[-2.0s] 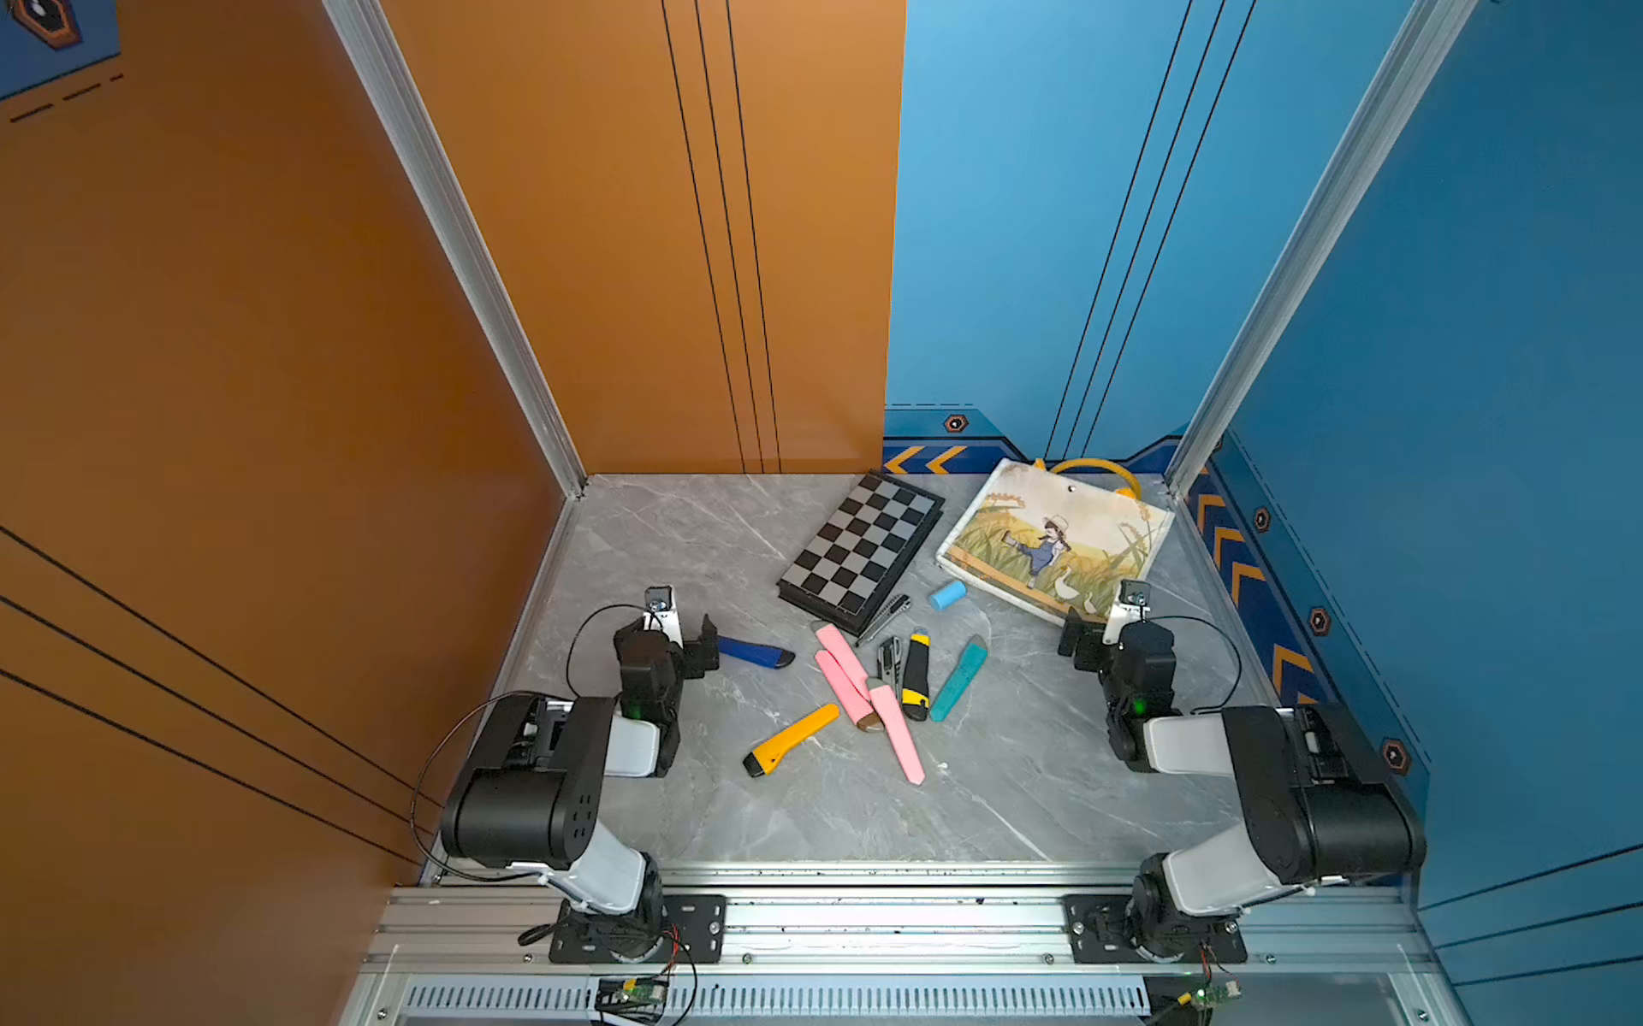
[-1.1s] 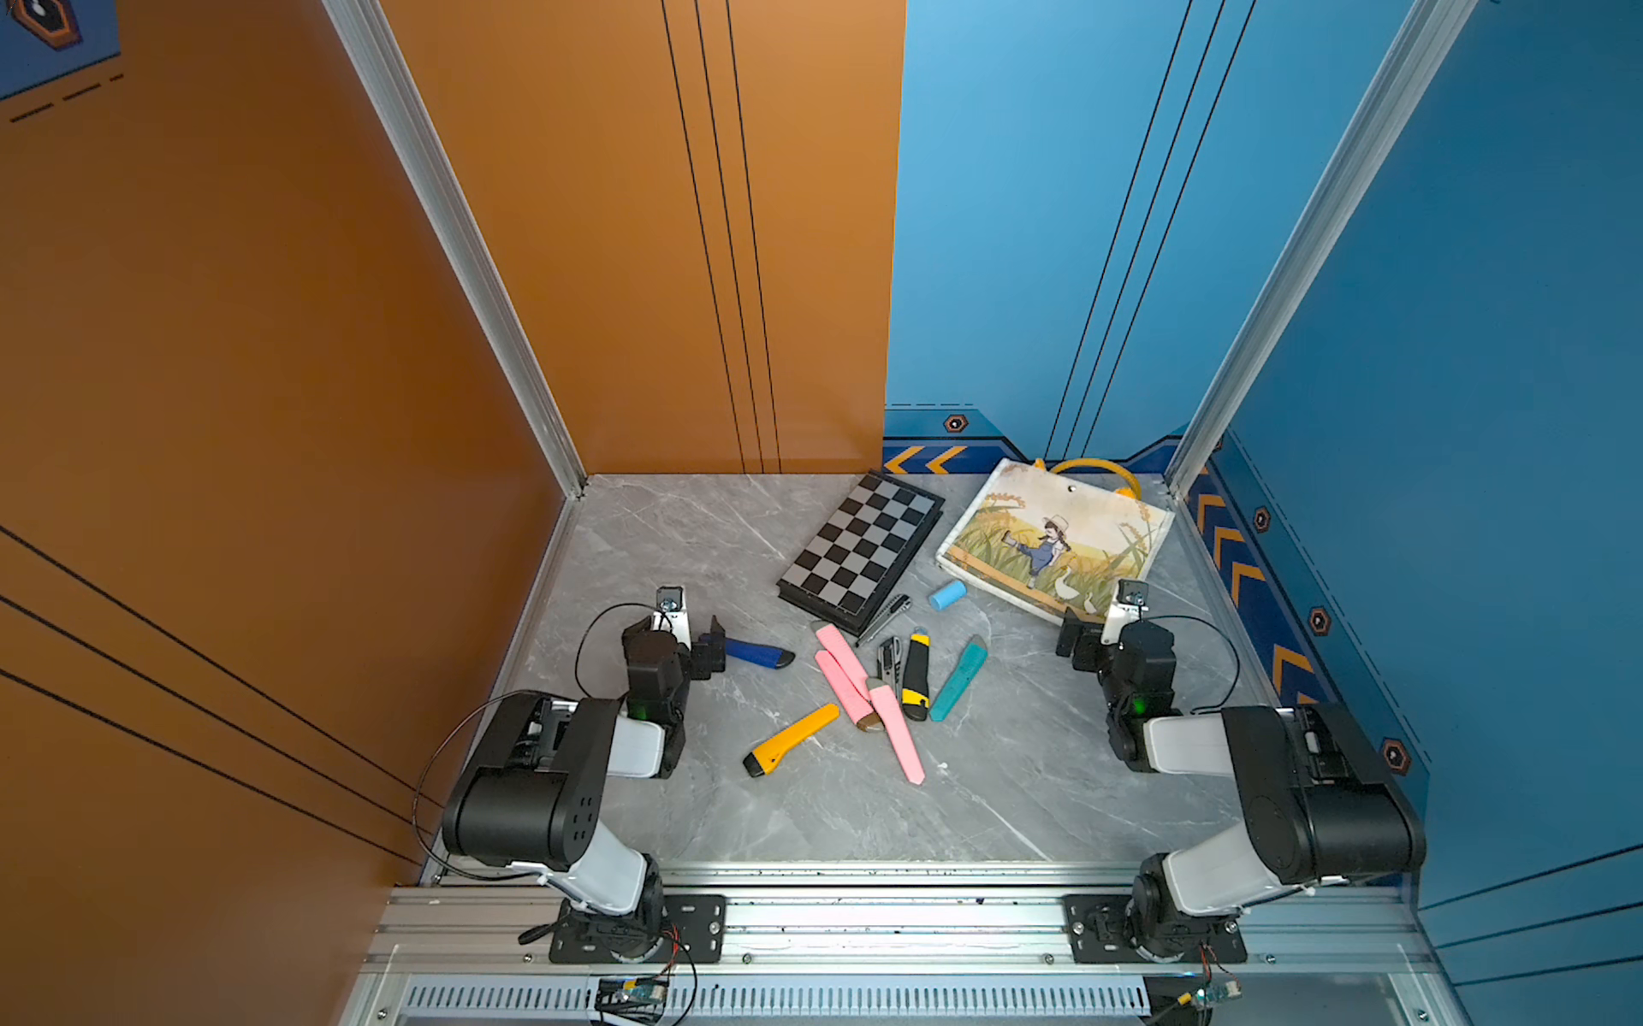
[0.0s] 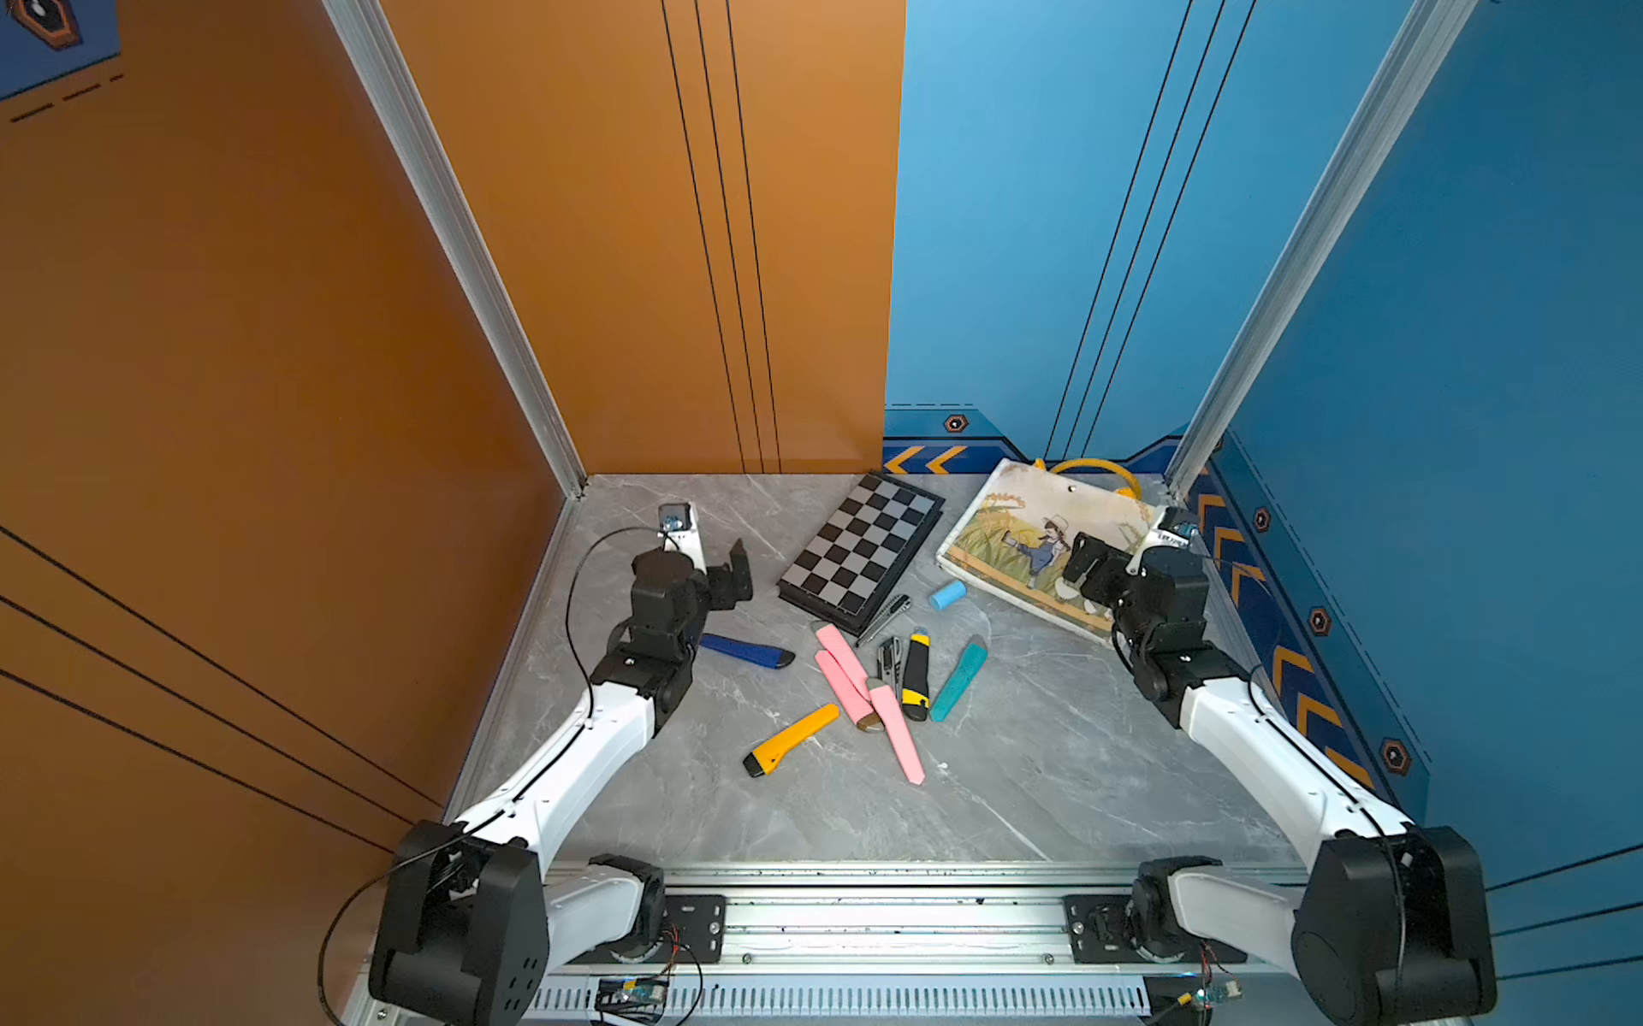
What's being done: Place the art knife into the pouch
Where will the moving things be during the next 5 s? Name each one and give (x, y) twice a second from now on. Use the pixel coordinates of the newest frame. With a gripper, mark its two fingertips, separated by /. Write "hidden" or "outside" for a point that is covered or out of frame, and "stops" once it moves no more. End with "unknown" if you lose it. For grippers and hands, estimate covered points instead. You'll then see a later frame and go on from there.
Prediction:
illustrated white pouch with yellow handles: (1055, 549) (1055, 549) (1055, 549) (1055, 549) (1055, 549) (1049, 553) (1021, 574) (1020, 586) (1013, 597) (1002, 613) (997, 635)
black and yellow art knife: (916, 675) (916, 675) (916, 675) (916, 675) (916, 675) (916, 675) (916, 675) (916, 675) (908, 677) (890, 682) (878, 688)
teal art knife: (958, 680) (958, 680) (958, 680) (958, 680) (958, 680) (958, 680) (954, 682) (945, 689) (933, 694) (917, 700) (902, 708)
small light blue cutter: (947, 593) (947, 593) (947, 593) (947, 593) (947, 593) (945, 593) (932, 600) (919, 607) (905, 610) (893, 610) hidden
robot's left gripper: (674, 548)/(740, 545) (803, 525)/(862, 514) (821, 526)/(880, 517) (821, 513)/(874, 500) (817, 522)/(871, 511) (824, 534)/(880, 525) (829, 549)/(884, 541) (867, 539)/(924, 541) (962, 527)/(1018, 543) (992, 554)/(1050, 567) (1003, 586)/(1063, 601)
robot's right gripper: (1077, 538)/(1136, 563) (938, 514)/(965, 550) (915, 472)/(941, 515) (989, 481)/(1027, 522) (1139, 546)/(1175, 584) (1127, 576)/(1130, 578) (1028, 606)/(1051, 625) (1137, 551)/(1177, 599) (1088, 591)/(1114, 623) (1044, 592)/(1073, 622) (1028, 645)/(1070, 679)

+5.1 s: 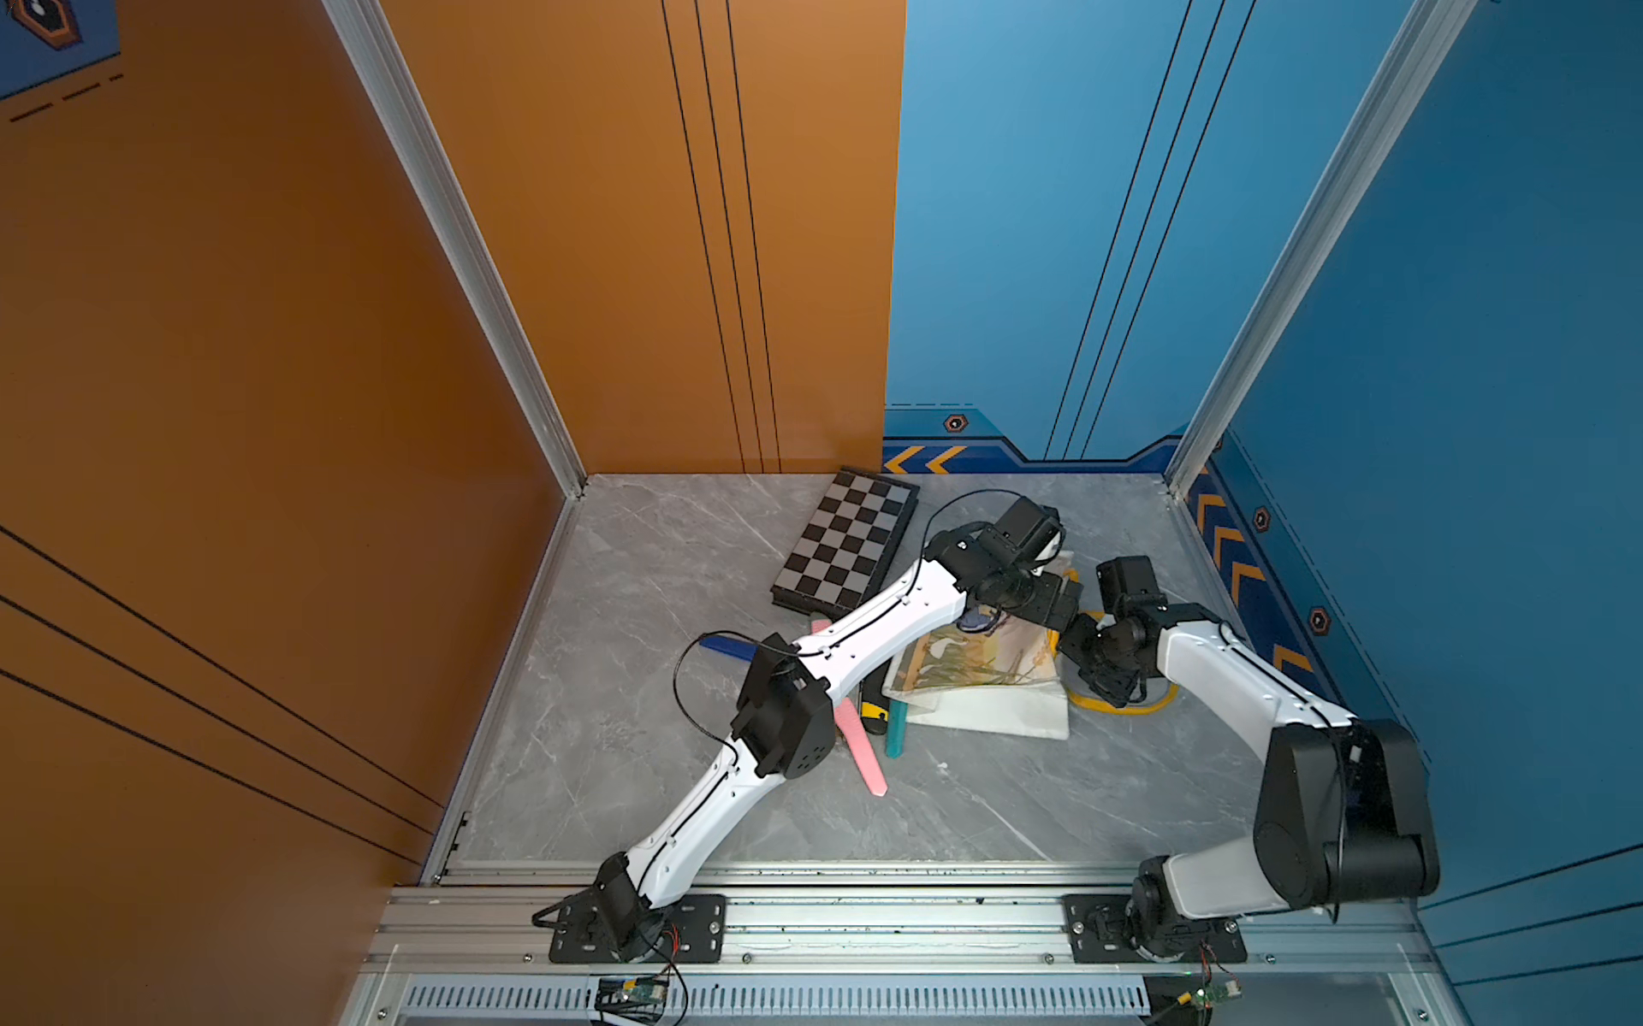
robot's left gripper: (1014, 593)/(1075, 613) (1033, 610)/(1092, 642) (1075, 620)/(1128, 658) (1123, 639)/(1141, 657) (1154, 654)/(1155, 655) (1094, 612)/(1153, 658) (1097, 620)/(1157, 662) (943, 566)/(997, 590) (975, 592)/(1013, 614) (990, 616)/(991, 617) (976, 537)/(978, 538)
robot's right gripper: (1043, 647)/(1089, 685) (1065, 676)/(1113, 717) (1113, 702)/(1166, 746) (1127, 702)/(1177, 744) (1140, 699)/(1191, 748) (1139, 706)/(1195, 759) (1141, 709)/(1195, 766) (1179, 718)/(1226, 782) (1181, 708)/(1225, 772) (1170, 676)/(1206, 740) (1171, 591)/(1181, 649)

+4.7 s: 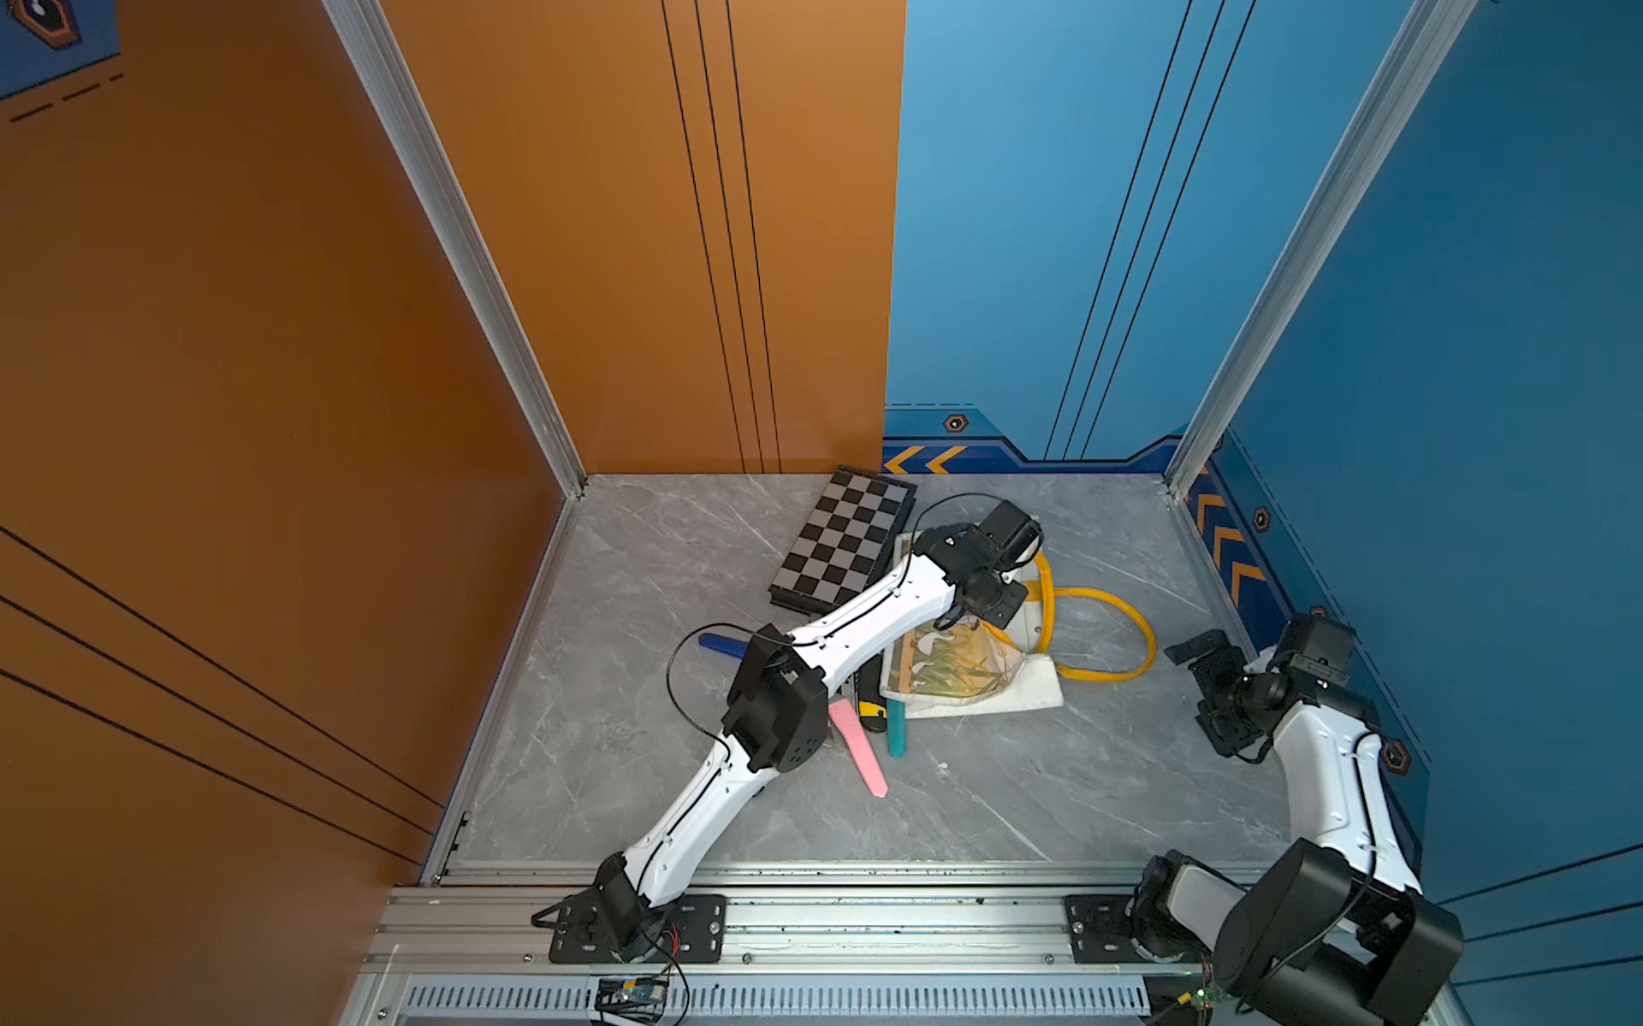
illustrated white pouch with yellow handles: (986, 631) (998, 601) (997, 590) (989, 594) (1014, 576) (1039, 563) (1024, 594) (1017, 616) (1040, 625) (1047, 628) (1060, 634)
teal art knife: (896, 708) (892, 724) (893, 742) stops
robot's left gripper: (994, 599)/(996, 600) (962, 544)/(963, 544) (964, 556)/(965, 556) (966, 559)/(967, 560) (940, 548)/(941, 548) (897, 529)/(899, 530) (887, 562)/(938, 583) (853, 567)/(910, 590) (895, 644)/(932, 666) (929, 626)/(966, 643) (955, 670)/(986, 687)
robot's right gripper: (1168, 652)/(1197, 715) (1160, 559)/(1167, 613) (1076, 561)/(1097, 605) (1026, 602)/(1049, 635) (1092, 597)/(1094, 598) (1179, 581)/(1181, 583) (1097, 554)/(1099, 555) (987, 560)/(989, 560) (1019, 575)/(1020, 576) (1034, 579)/(1035, 579) (1043, 589)/(1045, 590)

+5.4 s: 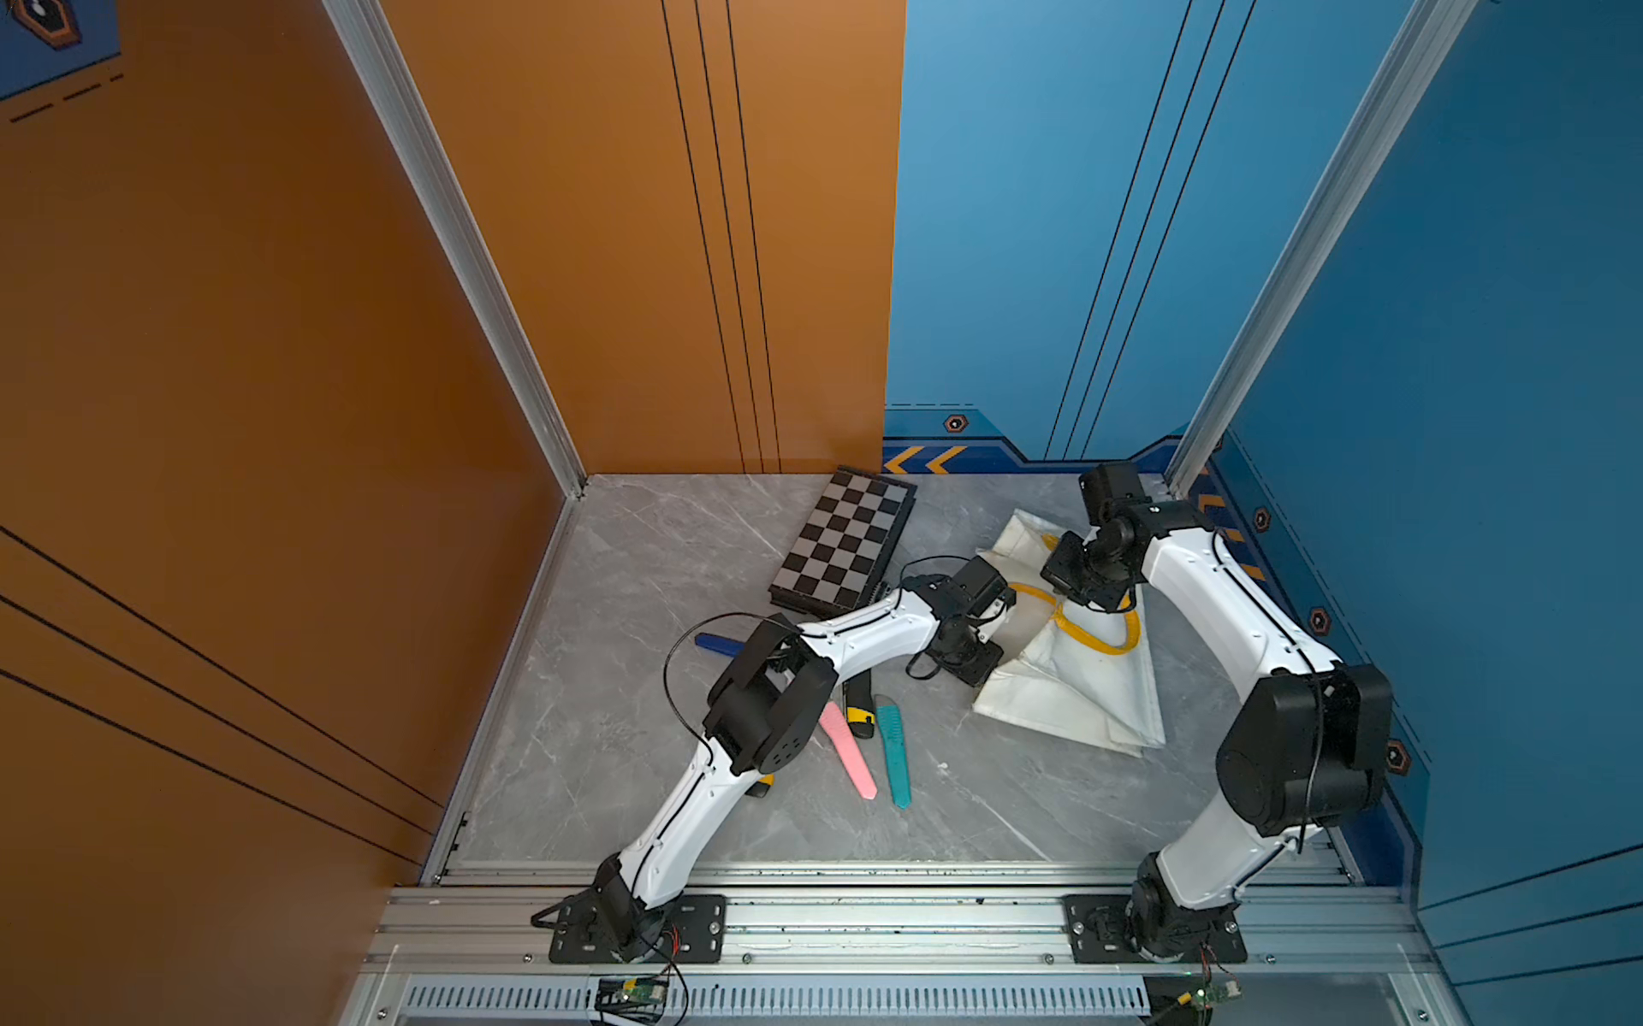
illustrated white pouch with yellow handles: (1071, 639) (1011, 622) (1000, 612) (1001, 606) (1001, 620) (1001, 634) (993, 639) (987, 615) (1008, 591) (1025, 585) (1002, 564)
robot's left gripper: (975, 669)/(988, 678) (919, 633)/(923, 633) (869, 608)/(882, 595) (833, 572)/(843, 553) (853, 509)/(880, 492) (838, 648)/(871, 651) (721, 669)/(764, 657) (724, 670)/(768, 653) (720, 661)/(764, 642) (862, 567)/(915, 554) (870, 594)/(924, 584)
robot's right gripper: (1056, 589)/(1057, 590) (1080, 597)/(1081, 598) (1079, 608)/(1081, 609) (1110, 628)/(1111, 629) (1130, 637)/(1132, 638) (1098, 594)/(1100, 594) (1019, 584)/(1021, 584) (1013, 576)/(1015, 576) (1064, 560)/(1064, 561) (1058, 529)/(1059, 530) (1052, 533)/(1053, 534)

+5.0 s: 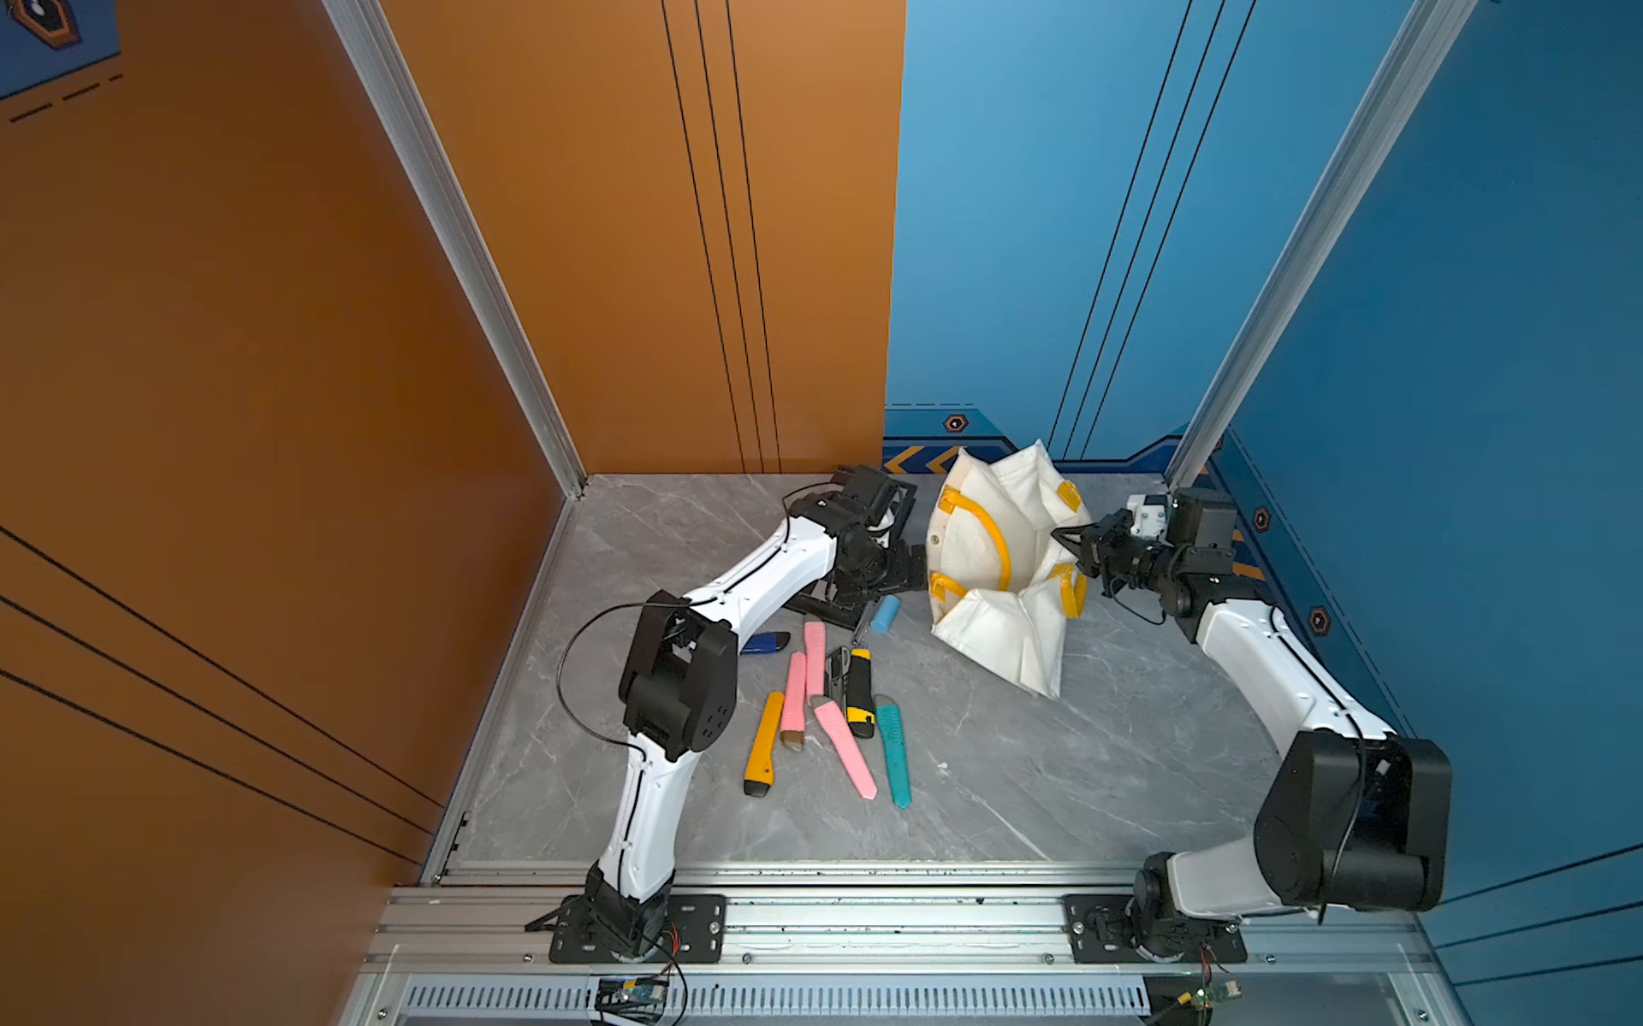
illustrated white pouch with yellow handles: (1004, 564) (981, 572) (967, 576) (971, 559) (981, 544) (990, 537) (1007, 578) (1012, 605) (1003, 601) stops
robot's left gripper: (875, 595)/(928, 585) (848, 569)/(905, 564) (878, 585)/(930, 582) (923, 576)/(924, 576) (829, 502)/(830, 503) (817, 516)/(818, 517) (910, 573)/(911, 573) (868, 530)/(927, 534) (699, 636)/(756, 606) (718, 667)/(768, 637) (726, 668)/(776, 637)
robot's right gripper: (1053, 533)/(1053, 534) (1033, 541)/(1034, 542) (1012, 541)/(1012, 542) (1013, 529)/(1013, 530) (1080, 537)/(1081, 538) (1103, 561)/(1104, 562) (1123, 598)/(1125, 599) (1102, 614)/(1103, 614) (1086, 604)/(1088, 604) stops

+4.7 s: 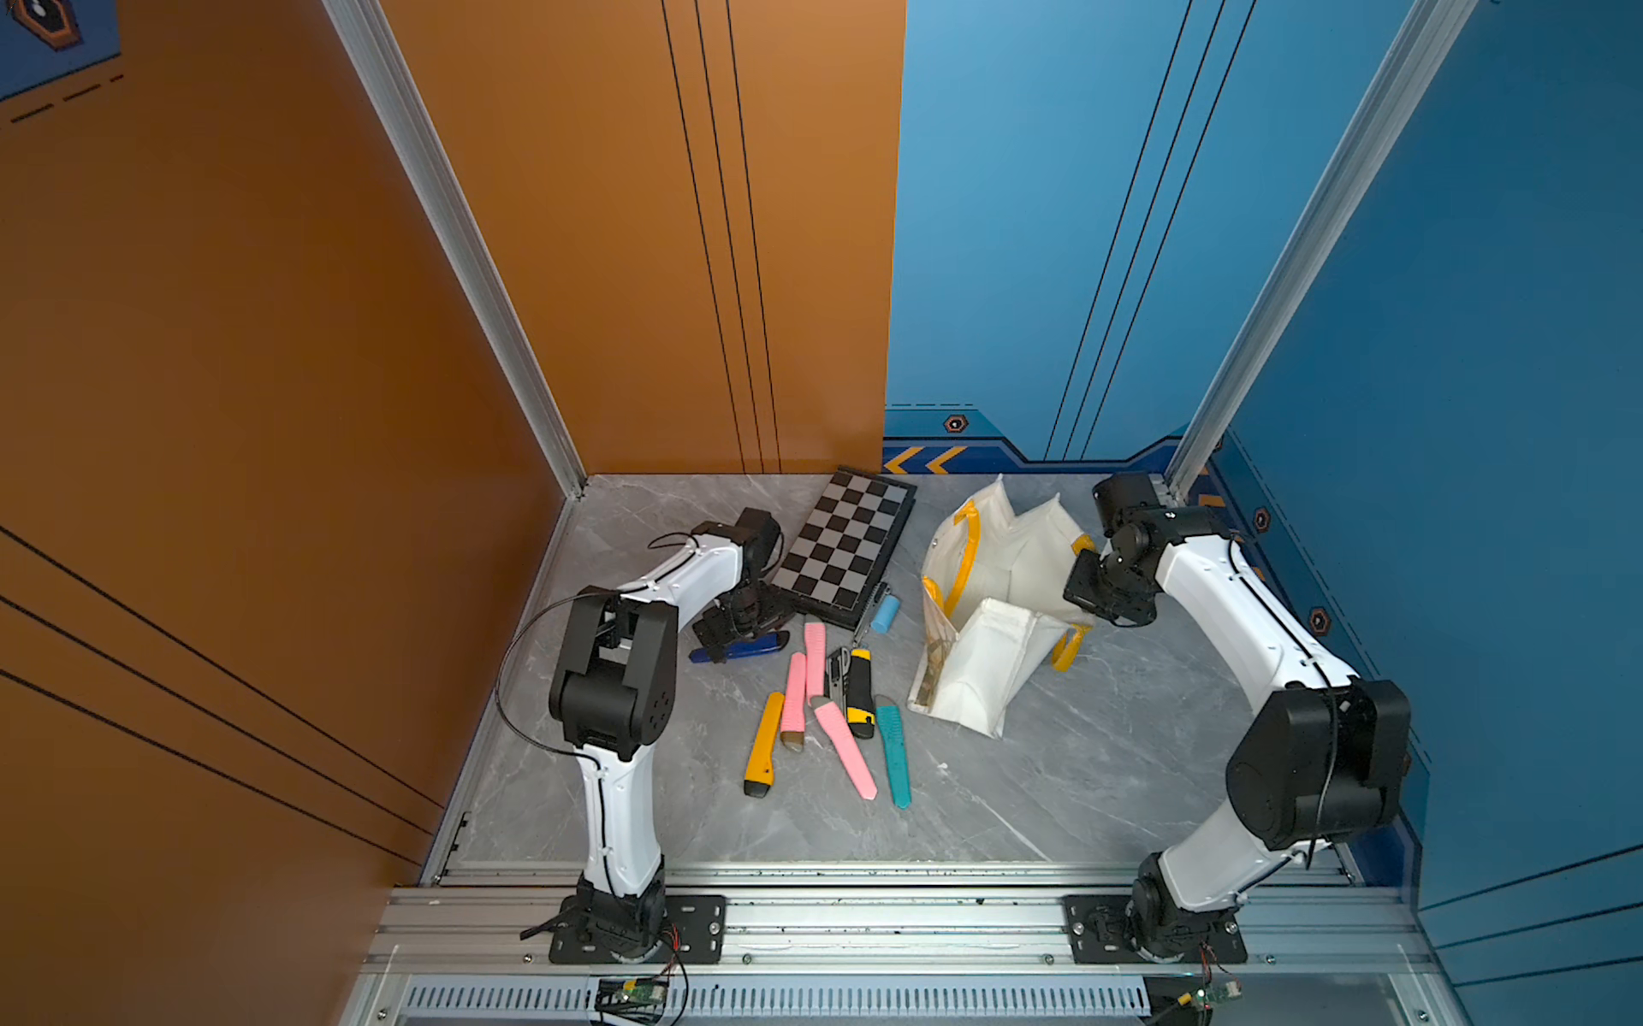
illustrated white pouch with yellow handles: (996, 600) (996, 600) (993, 600) (988, 597) (968, 586) (963, 585) (963, 585) (970, 583) stops
dark blue art knife: (739, 646) (737, 652) (730, 661) (739, 626) (832, 499) (926, 521) hidden hidden hidden hidden hidden
robot's left gripper: (725, 659)/(775, 629) (722, 670)/(770, 643) (710, 677)/(739, 668) (723, 661)/(740, 657) (820, 500)/(839, 497) (934, 527)/(952, 530) (930, 535)/(977, 546) (754, 559)/(810, 559) (718, 740)/(768, 741) (721, 763)/(769, 767) (730, 757)/(757, 757)
robot's right gripper: (1085, 608)/(1086, 608) (1085, 612)/(1086, 613) (1085, 613)/(1086, 614) (1079, 611)/(1080, 612) (1047, 589)/(1048, 590) (1038, 589)/(1039, 589) (1037, 587)/(1039, 587) (1047, 592)/(1048, 592) (1068, 591)/(1069, 591) stops

